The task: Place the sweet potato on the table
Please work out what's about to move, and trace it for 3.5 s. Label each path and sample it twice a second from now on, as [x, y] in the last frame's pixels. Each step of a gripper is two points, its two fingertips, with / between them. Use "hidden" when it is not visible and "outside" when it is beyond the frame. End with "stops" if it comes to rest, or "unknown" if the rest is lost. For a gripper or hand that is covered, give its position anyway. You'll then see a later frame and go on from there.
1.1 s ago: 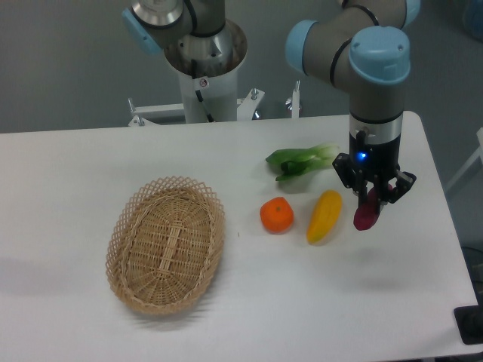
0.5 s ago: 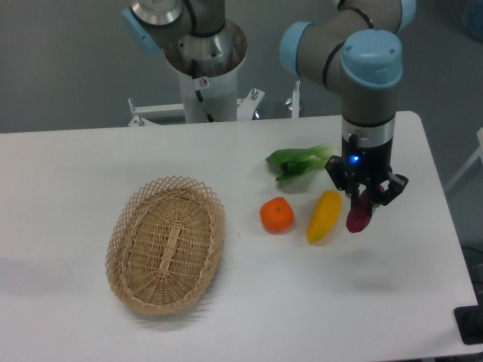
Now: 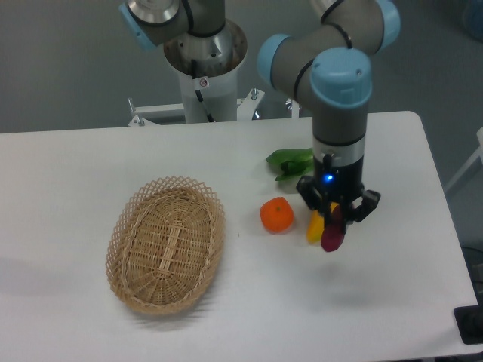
purple sweet potato: [334, 232] [311, 272] [291, 306] [281, 310] [275, 308] stops
gripper: [344, 228]/[328, 223] [318, 271]/[302, 269] [299, 304]/[284, 302] [289, 306]/[275, 303] [285, 303]/[271, 301] [284, 300]/[269, 298] [283, 298]/[267, 295] [302, 303]/[260, 297]

